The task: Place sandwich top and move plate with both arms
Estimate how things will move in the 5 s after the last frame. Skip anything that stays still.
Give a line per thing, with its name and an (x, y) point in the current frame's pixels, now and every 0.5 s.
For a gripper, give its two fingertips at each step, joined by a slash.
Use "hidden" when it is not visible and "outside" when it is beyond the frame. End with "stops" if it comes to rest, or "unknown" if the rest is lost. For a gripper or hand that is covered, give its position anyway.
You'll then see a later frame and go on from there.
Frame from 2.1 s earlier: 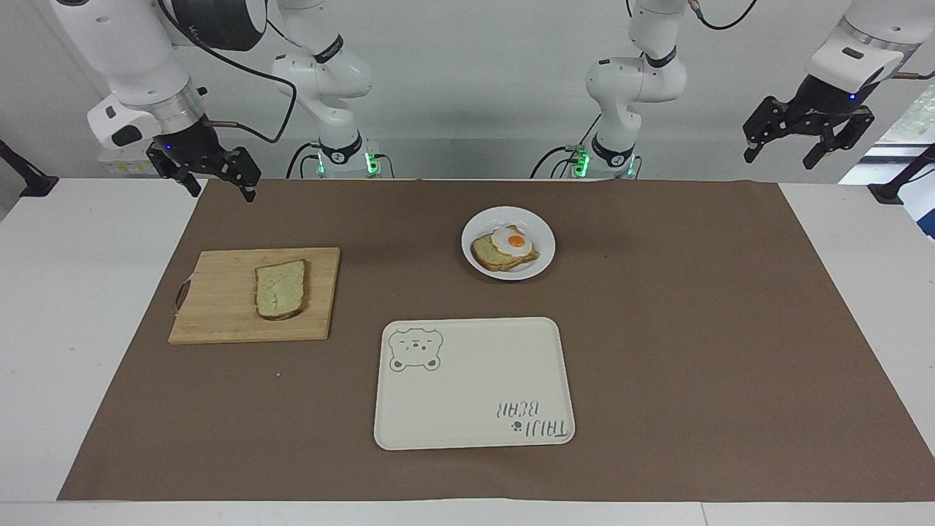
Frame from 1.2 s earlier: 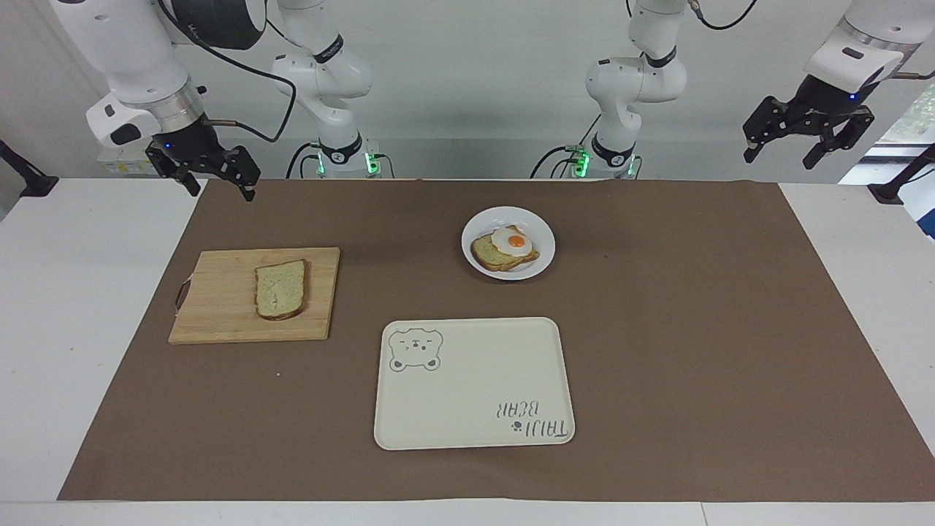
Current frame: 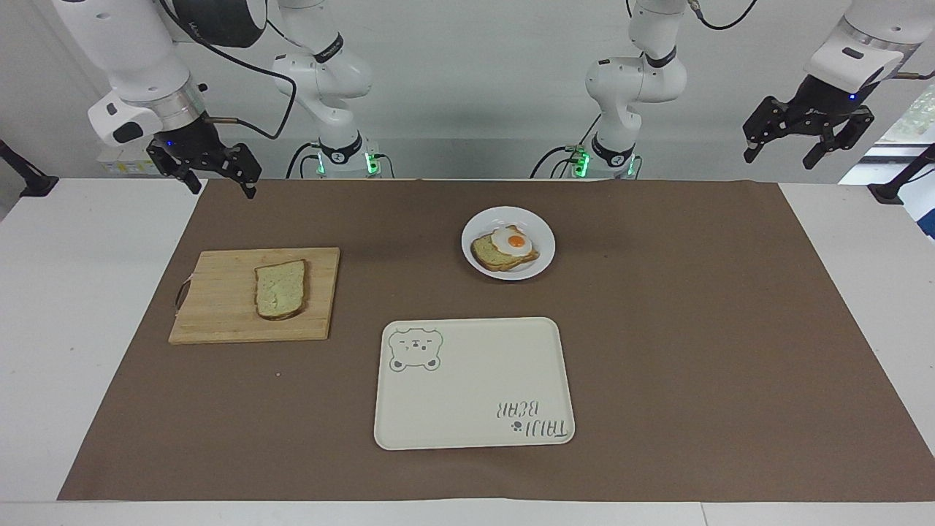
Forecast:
robot's right gripper: (200, 189)/(250, 193) (201, 188)/(252, 192) (202, 193)/(252, 196) (204, 206)/(253, 207) (202, 244)/(248, 241) (215, 266)/(258, 261) (234, 281)/(264, 277) (243, 285)/(266, 282) (259, 285)/(263, 284) (259, 282)/(262, 282) (250, 277)/(252, 276)

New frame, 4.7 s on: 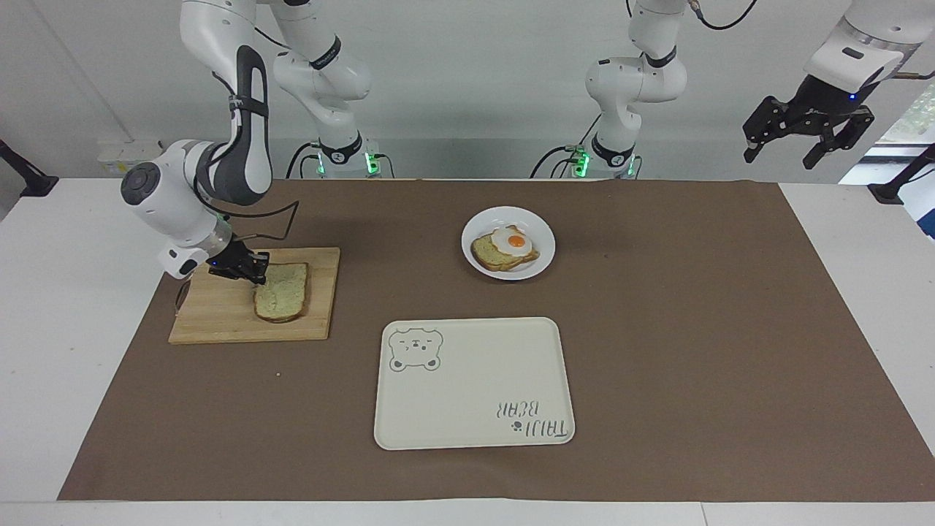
plain bread slice: (280, 292) (271, 291) (277, 286) (281, 285) (330, 277) (405, 263) (445, 254) (474, 248) (508, 241) stops
robot's left gripper: (751, 158)/(806, 164) (749, 158)/(804, 164) (749, 158)/(804, 163) (749, 158)/(804, 163) (749, 158)/(804, 163) (750, 158)/(805, 163) (749, 158)/(804, 163) (746, 158)/(801, 164) (745, 157)/(799, 163) (732, 155)/(784, 164) (692, 158)/(735, 174)
robot's right gripper: (258, 280)/(260, 280) (248, 275)/(250, 275) (257, 269)/(260, 268) (275, 268)/(278, 267) (333, 263)/(335, 261) (394, 250)/(397, 249) (438, 242)/(440, 241) (475, 238)/(477, 237) (488, 231)/(490, 230) (469, 242)/(493, 233) (423, 241)/(460, 224)

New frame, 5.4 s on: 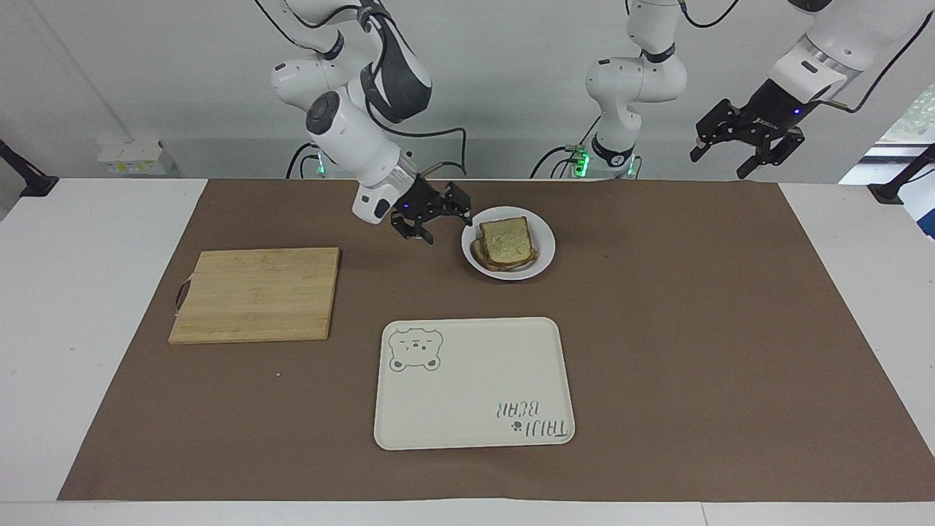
plain bread slice: (505, 241) (505, 241) (505, 241) (505, 241) (505, 241) (505, 241) (505, 241) (506, 242) (511, 264) (505, 310) (493, 352)
white round plate: (508, 243) (508, 243) (508, 243) (508, 243) (508, 243) (508, 243) (508, 243) (508, 245) (510, 267) (505, 313) (495, 354)
toast with fried egg: (504, 248) (504, 248) (504, 248) (504, 248) (504, 248) (504, 248) (504, 248) (503, 251) (507, 274) (502, 322) (492, 364)
robot's left gripper: (660, 186)/(693, 204) (622, 217)/(646, 237) (591, 228)/(609, 249) (570, 236)/(584, 255) (556, 240)/(567, 256) (547, 238)/(556, 251) (539, 235)/(546, 245) (540, 242)/(540, 242) (544, 258)/(545, 258) (539, 304)/(539, 304) (520, 336)/(520, 336)
robot's right gripper: (364, 243)/(406, 229) (263, 227)/(314, 222) (214, 191)/(266, 191) stops

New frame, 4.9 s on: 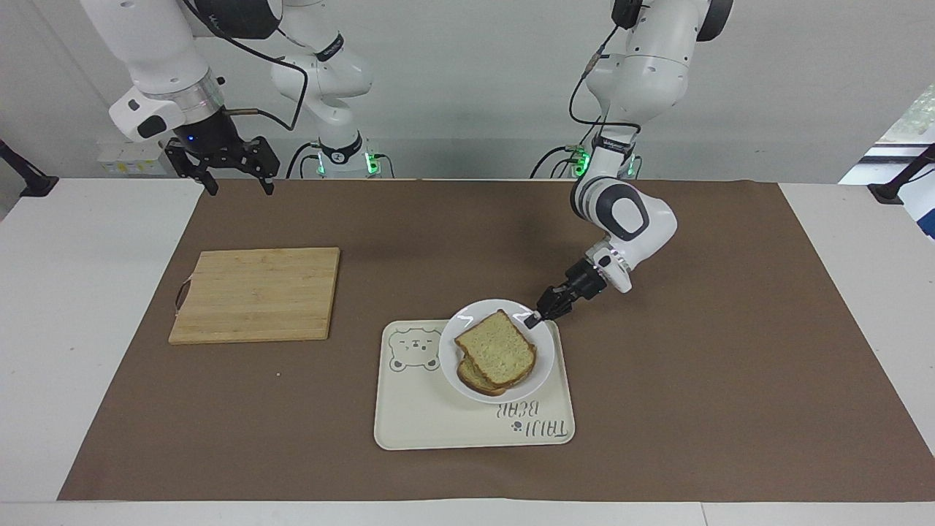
plain bread slice: (495, 349) (482, 368) stops
white round plate: (497, 351) (486, 371) stops
toast with fried egg: (494, 361) (485, 383) stops
robot's left gripper: (522, 333)/(523, 333) (517, 343)/(519, 343) (511, 343)/(526, 349) (539, 349)/(566, 360) (565, 341)/(594, 356) (597, 318)/(634, 333) (687, 249)/(741, 263) (725, 221)/(783, 230) (732, 199)/(789, 207) (741, 167)/(798, 173) (734, 161)/(789, 167)

